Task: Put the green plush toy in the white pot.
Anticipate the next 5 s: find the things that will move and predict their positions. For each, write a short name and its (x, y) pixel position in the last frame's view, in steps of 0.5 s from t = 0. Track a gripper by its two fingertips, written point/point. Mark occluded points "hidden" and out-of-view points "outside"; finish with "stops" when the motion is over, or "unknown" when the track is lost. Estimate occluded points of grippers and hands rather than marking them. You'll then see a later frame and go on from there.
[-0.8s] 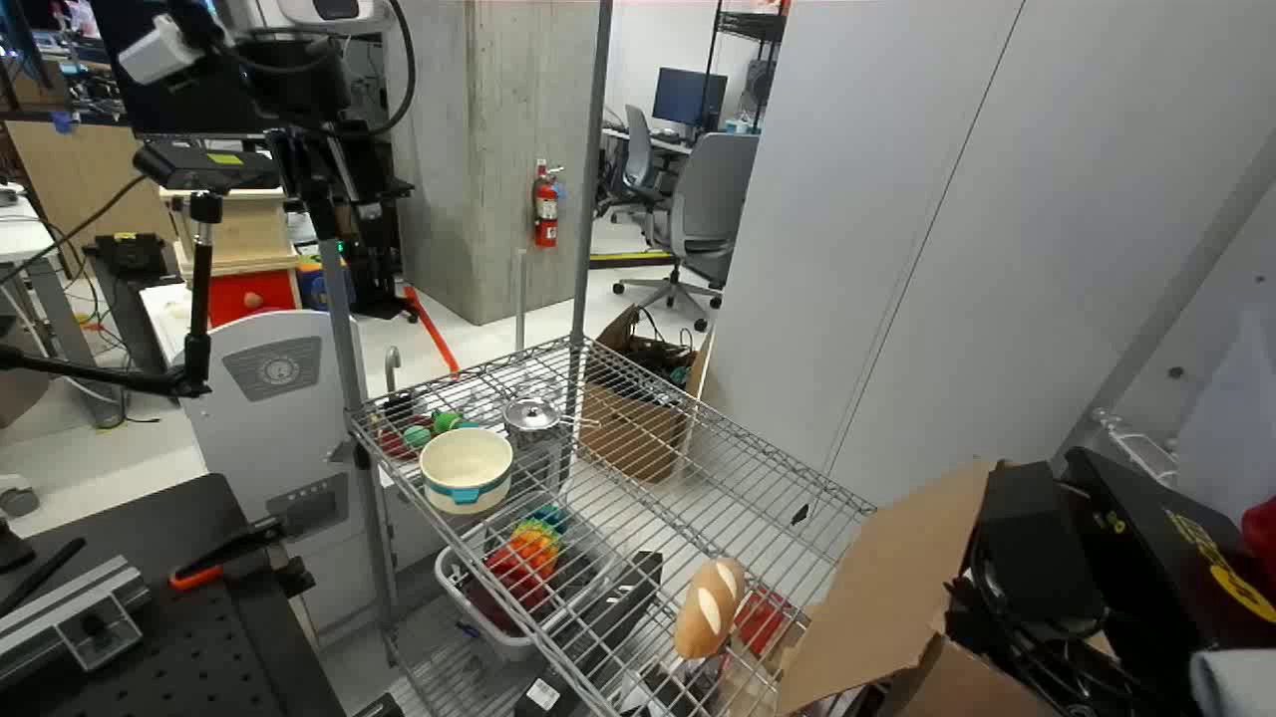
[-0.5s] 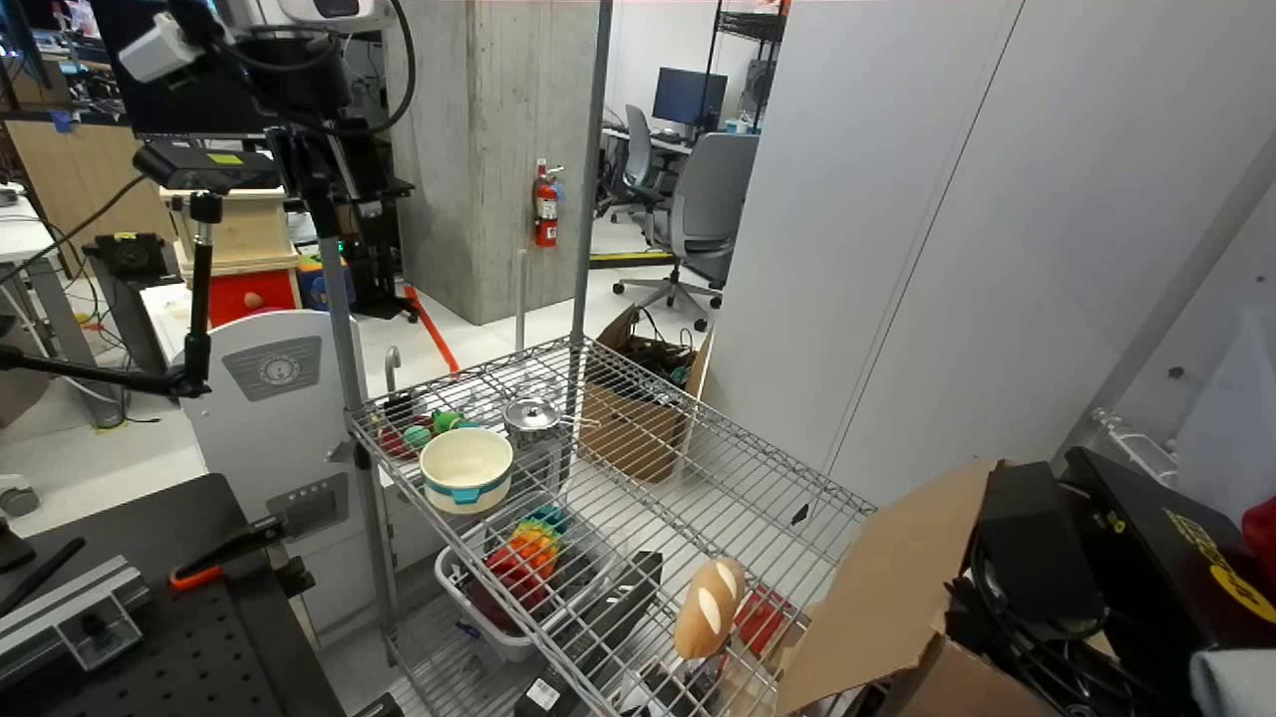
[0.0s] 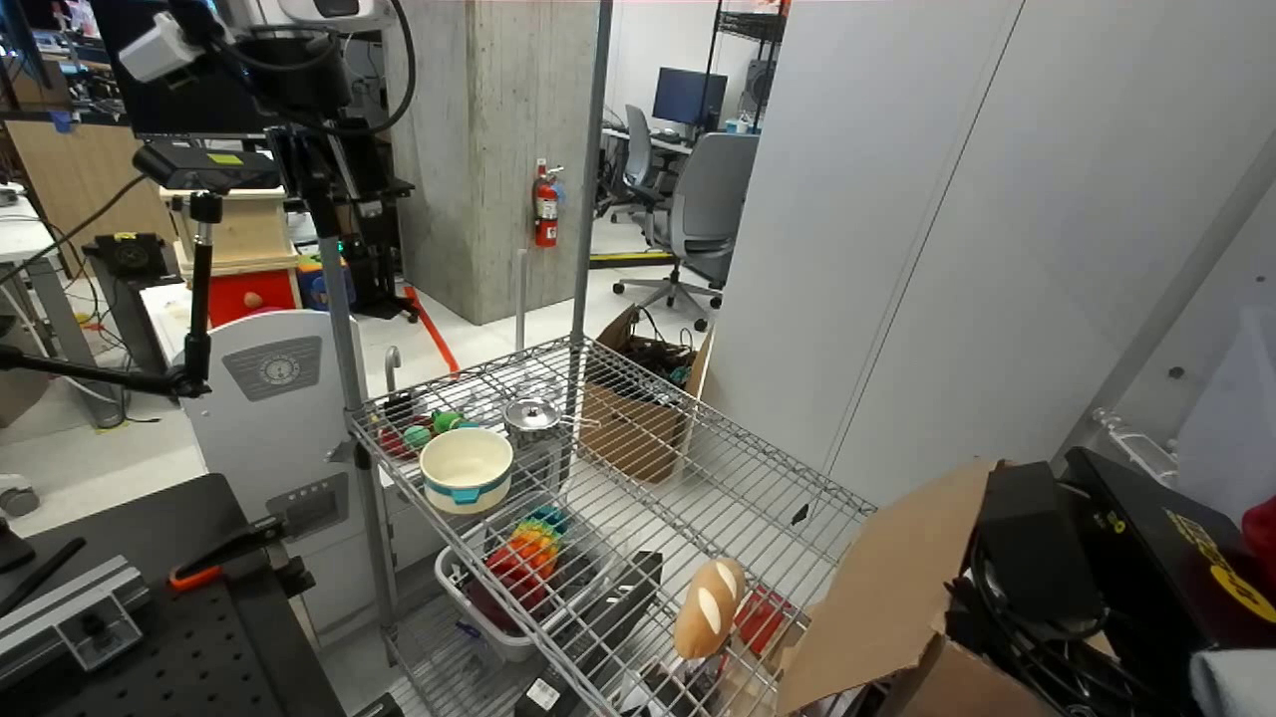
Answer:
green plush toy: (453, 424) (453, 424) (453, 424) (453, 424) (453, 424) (453, 424) (453, 424) (454, 409) (448, 385) (441, 370) (464, 422)
black robot gripper: (327, 237)/(371, 221) (353, 271)/(392, 269) (379, 305)/(413, 317) (392, 354)/(398, 370) (433, 379)/(439, 393) (439, 408)/(445, 422) (442, 421)/(445, 431) (443, 408)/(445, 418) (436, 386)/(438, 396) (429, 371)/(430, 381) (453, 422)/(454, 432)

